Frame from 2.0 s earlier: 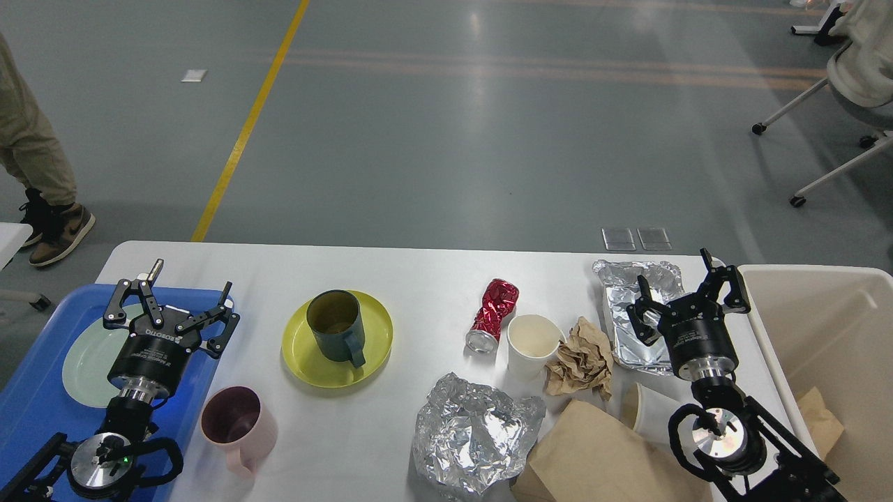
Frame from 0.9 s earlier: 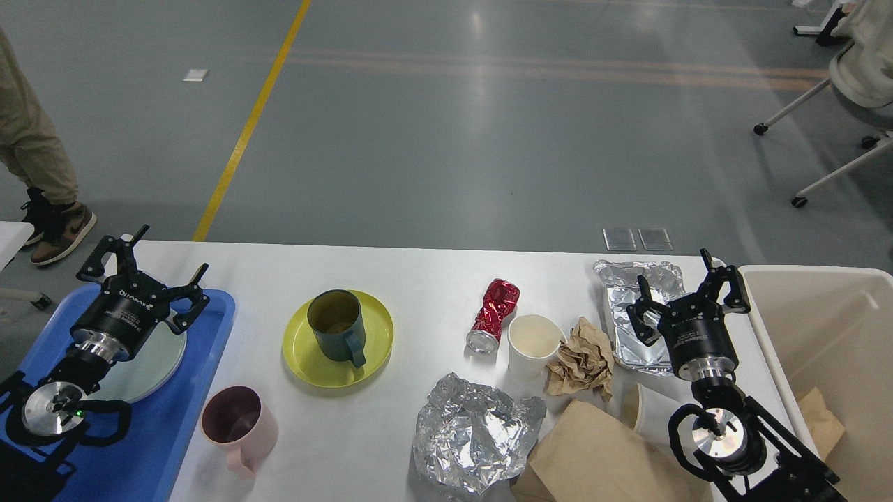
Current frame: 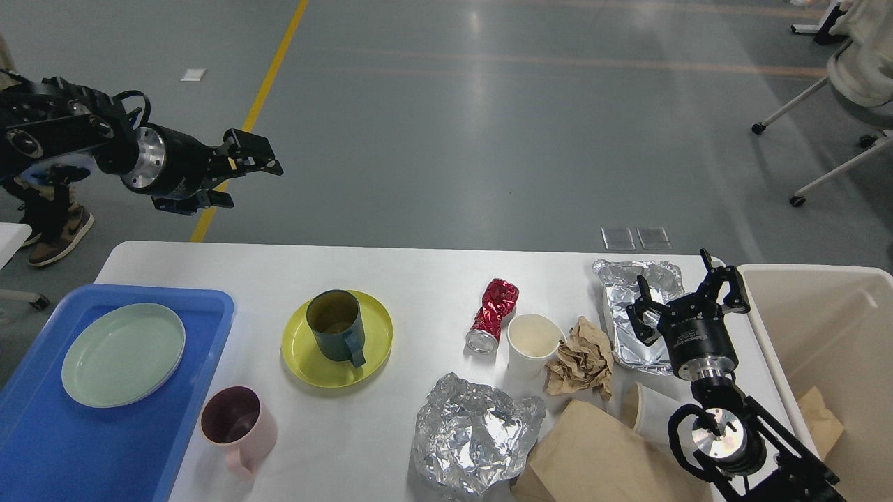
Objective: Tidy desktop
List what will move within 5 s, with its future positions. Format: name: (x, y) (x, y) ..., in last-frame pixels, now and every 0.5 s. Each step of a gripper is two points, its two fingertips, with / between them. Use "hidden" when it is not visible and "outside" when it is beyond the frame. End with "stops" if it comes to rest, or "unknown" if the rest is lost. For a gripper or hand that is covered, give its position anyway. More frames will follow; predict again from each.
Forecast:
pink mug: (239, 428) (239, 428) (239, 428) (239, 428) (239, 428) (239, 428) (239, 428) (239, 428) (235, 406) (217, 329) (141, 328)
robot's left gripper: (291, 166)/(240, 192) (341, 227)/(266, 225) (289, 260)/(204, 267) (284, 313)/(205, 321) (225, 383)/(160, 401) (221, 405)/(163, 425) (232, 428)/(206, 437) (215, 438)/(215, 438) (209, 416)/(209, 416) (198, 326)/(198, 326) (124, 333)/(124, 333)

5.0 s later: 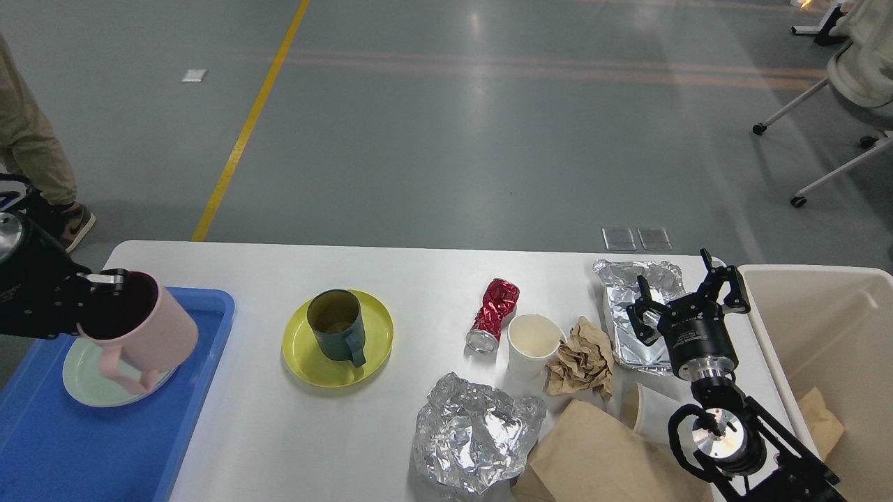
pink mug: (141, 328) (6, 368) (0, 437) (4, 443) (18, 447) (27, 449) stops
robot's left gripper: (124, 333)/(123, 333) outside outside outside outside (19, 434)/outside (80, 344)/(2, 371) (276, 277)/(198, 290) (314, 284)/(234, 294) (311, 281)/(248, 299) (303, 293)/(256, 323)

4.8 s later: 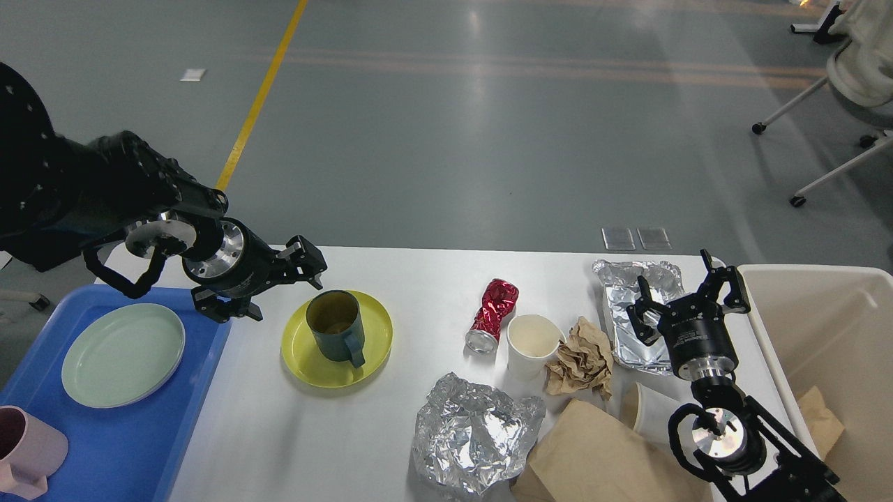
dark teal mug: (336, 326) (336, 326) (336, 326) (336, 326) (336, 326) (337, 331) (335, 332) (319, 316) (283, 297) (244, 295) (176, 338)
robot's left gripper: (311, 283)/(260, 312) (316, 301)/(271, 333) (329, 317)/(286, 349) (332, 318)/(299, 345) (328, 325)/(305, 343) (325, 335)/(315, 343) (316, 342)/(316, 342) (297, 337)/(297, 337) (259, 305)/(259, 305) (222, 295)/(222, 295) (126, 347)/(126, 347)

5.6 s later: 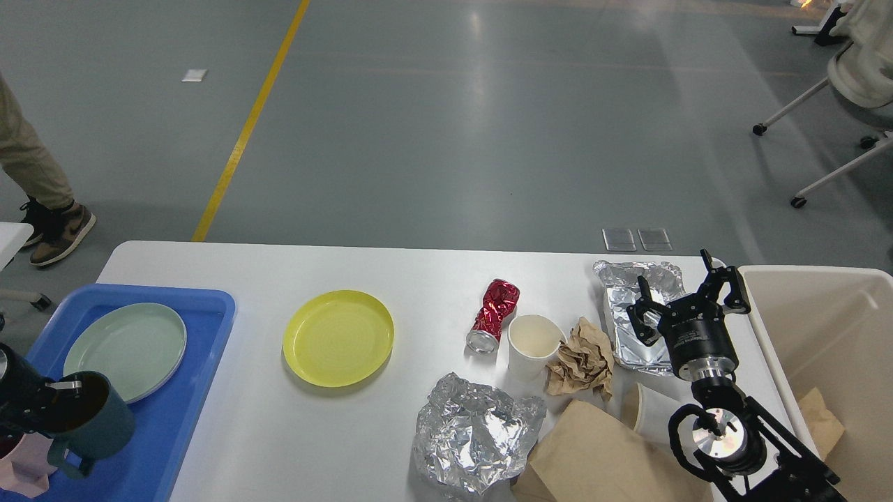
dark teal mug: (92, 420) (101, 437) stops
robot's left gripper: (53, 429)/(53, 429) (65, 440)/(65, 440) (94, 428)/(31, 450) (90, 425)/(17, 451) (80, 423)/(3, 447) (154, 309)/(73, 323) (298, 251)/(215, 259) (305, 261)/(226, 274) (312, 320)/(254, 342) (304, 333)/(262, 368) (307, 342)/(267, 374)

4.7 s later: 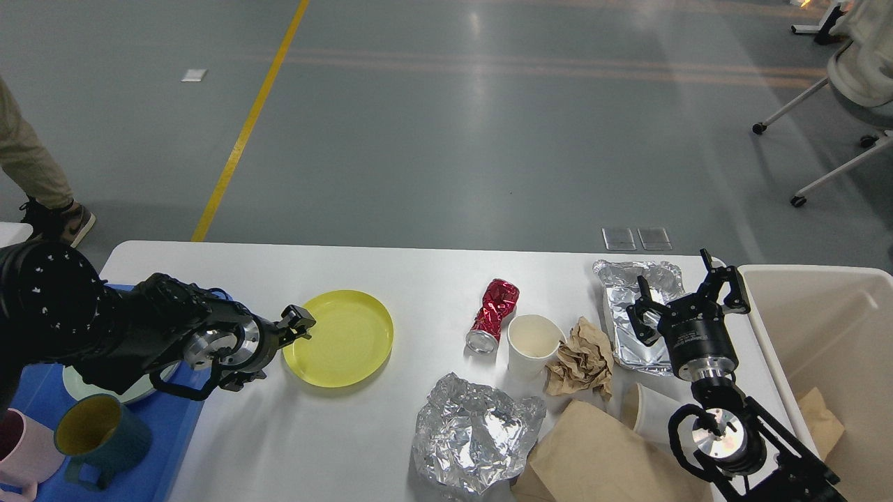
yellow plate: (338, 339) (338, 339) (338, 339) (338, 339) (344, 341) (340, 304) (334, 237) (277, 242) (117, 269) (81, 330) (106, 325)
robot's left gripper: (301, 337)/(260, 372) (306, 348)/(270, 374) (300, 359)/(283, 373) (295, 367)/(291, 370) (294, 372)/(294, 372) (280, 333)/(280, 333) (269, 258)/(269, 258) (210, 264)/(210, 264) (43, 308)/(43, 308) (12, 369)/(12, 369) (47, 362)/(47, 362)

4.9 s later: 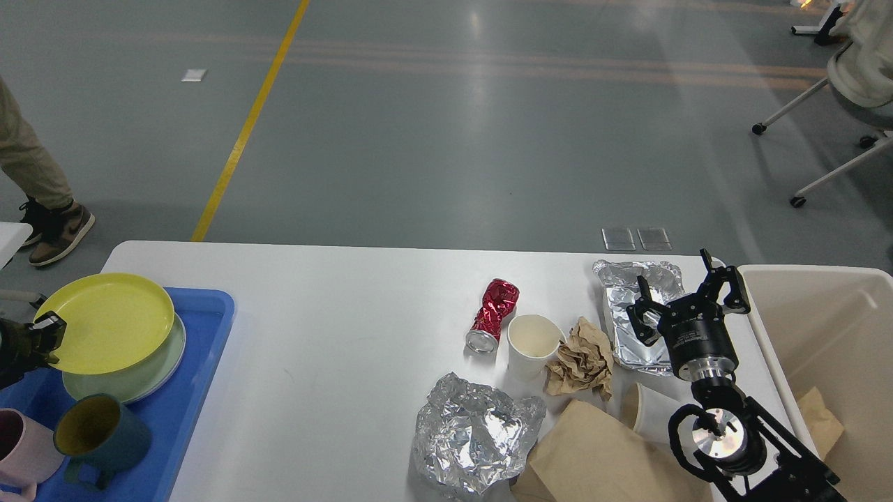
yellow plate: (105, 323) (115, 330) (124, 344) stops
robot's left gripper: (43, 360)/(43, 360) (55, 368)/(53, 370) (69, 343)/(25, 381) (84, 282)/(46, 330) (145, 179)/(166, 232) (160, 169)/(213, 206) (161, 197)/(225, 224) (166, 218)/(228, 242) (167, 214)/(230, 234) (180, 230)/(240, 249) (184, 230)/(243, 248)

